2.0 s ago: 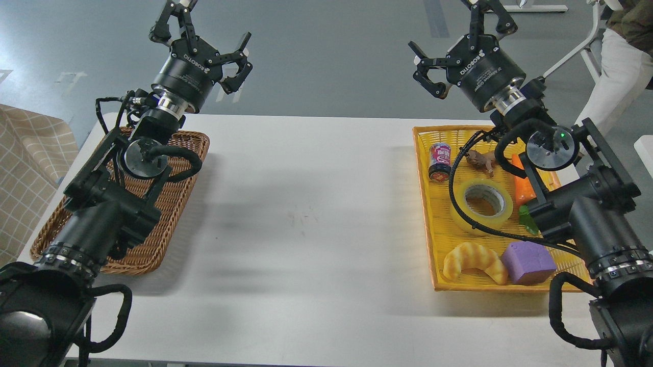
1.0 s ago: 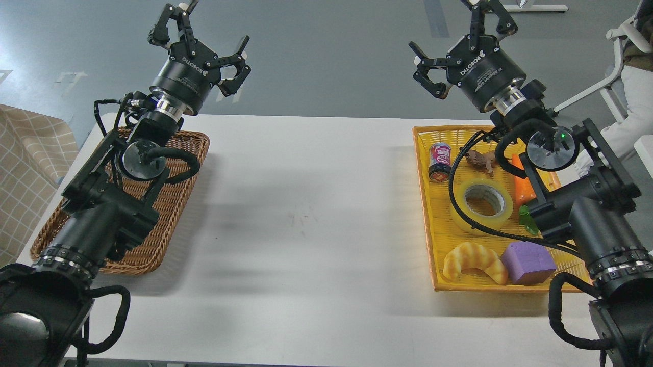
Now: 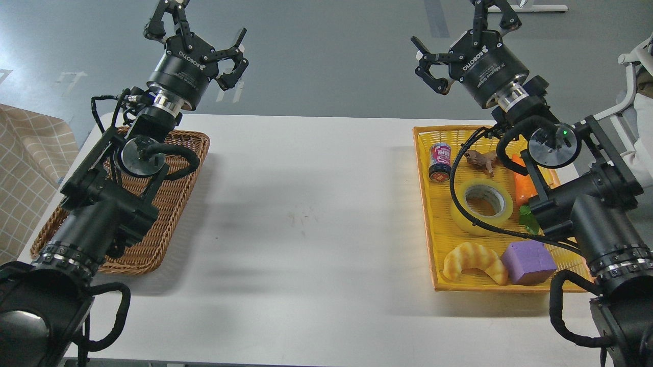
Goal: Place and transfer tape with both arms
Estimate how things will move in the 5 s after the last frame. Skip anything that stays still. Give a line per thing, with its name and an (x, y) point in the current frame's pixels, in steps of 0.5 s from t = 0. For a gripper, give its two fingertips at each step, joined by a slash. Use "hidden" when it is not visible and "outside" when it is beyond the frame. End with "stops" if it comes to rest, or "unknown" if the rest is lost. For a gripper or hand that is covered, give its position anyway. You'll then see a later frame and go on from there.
robot's left gripper: outside/(239, 27) outside/(239, 30) outside/(239, 32) outside/(239, 33) outside/(239, 31) outside/(229, 18) outside/(233, 23) outside/(243, 32) stops
robot's right gripper: outside/(417, 33) outside/(414, 29) (439, 3)/(400, 50) (439, 34)/(414, 84) (460, 62)/(459, 108) (490, 70)/(499, 111) (513, 100)/(533, 132) (515, 142)/(554, 154) (504, 167)/(544, 172) (499, 179)/(540, 178) (487, 192)/(523, 190)

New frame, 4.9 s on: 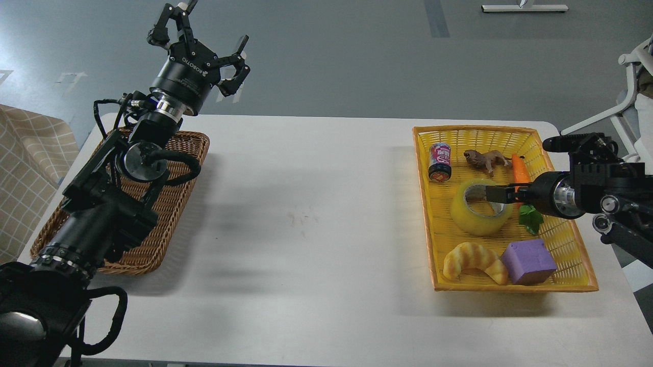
yellow tape roll: (482, 207) (482, 207) (482, 207) (471, 202) (430, 161) (383, 134) (337, 179) (320, 202) (322, 209) (324, 211) (329, 214)
robot's right gripper: (487, 192)/(524, 189) (484, 195)/(517, 192) (488, 199)/(503, 198) (493, 196)/(493, 196) (474, 142)/(474, 142) (405, 123)/(406, 122) (353, 165)/(355, 164) (333, 190)/(336, 188) (336, 196)/(339, 194) (336, 200)/(343, 196) (337, 202)/(350, 196)

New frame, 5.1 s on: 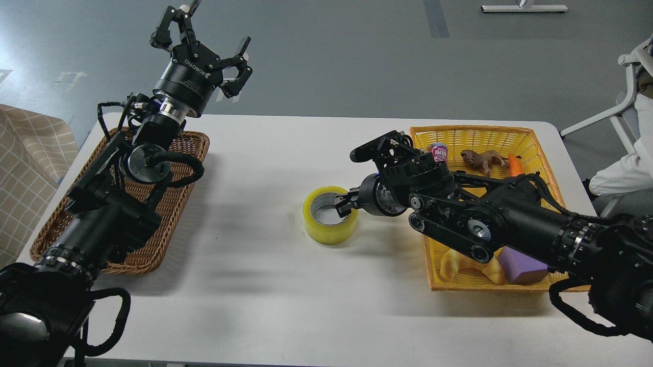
robot's left gripper: outside/(243, 36) outside/(243, 36) outside/(241, 34) outside/(242, 35) outside/(241, 34) outside/(241, 37) (210, 0)/(245, 44) (270, 12)/(271, 47) (312, 120)/(284, 114) (318, 153)/(288, 136) (314, 152)/(281, 135)
robot's right gripper: (336, 203)/(352, 195) (327, 206)/(361, 190) (357, 158)/(393, 151) (404, 83)/(421, 114) (479, 26)/(448, 77) (499, 4)/(448, 50) (508, 8)/(452, 47) (509, 40)/(456, 74) (536, 74)/(482, 101) (542, 85)/(488, 111) (542, 86)/(488, 111)

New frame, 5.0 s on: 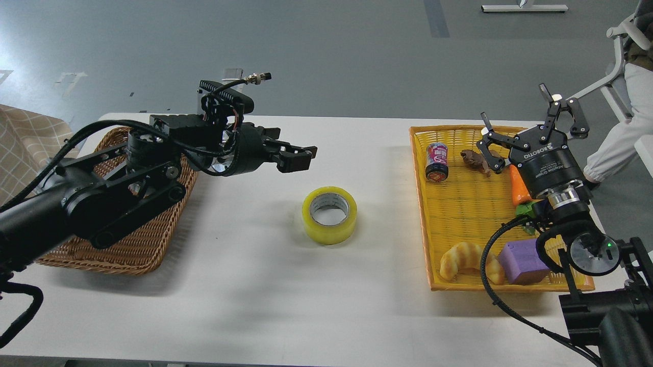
yellow tape roll: (330, 215) (330, 215) (330, 215) (330, 215) (331, 216) (336, 221) (314, 177) (254, 132) (173, 134) (142, 176) (132, 198)
robot's left gripper: (315, 151)/(281, 134) (336, 156)/(300, 137) (333, 185)/(298, 167) (329, 199)/(295, 182) (324, 208)/(297, 196) (320, 206)/(320, 206) (309, 173)/(309, 173) (235, 119)/(235, 119) (150, 123)/(150, 123) (122, 170)/(122, 170) (111, 189)/(111, 189)

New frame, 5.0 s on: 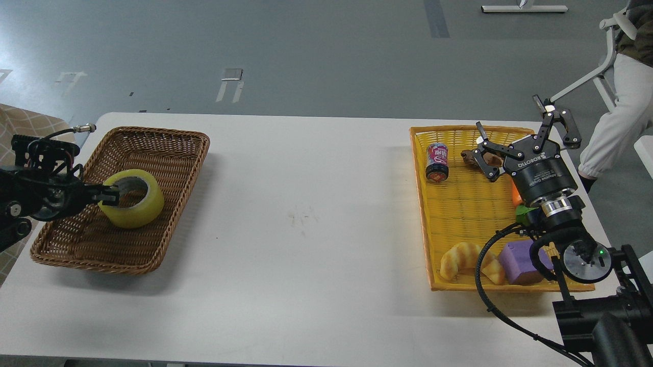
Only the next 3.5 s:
robot's left gripper: (110, 189)/(110, 189) (120, 191)/(93, 188) (133, 176)/(96, 175) (174, 78)/(149, 101) outside/(201, 42) outside/(200, 10) (176, 11)/(225, 49) (175, 34)/(223, 68)
robot's right gripper: (536, 97)/(484, 120) (536, 97)/(483, 121) (536, 99)/(484, 122) (537, 98)/(484, 121) (545, 76)/(490, 102) (563, 36)/(504, 67) (545, 12)/(489, 50) (516, 11)/(464, 51)

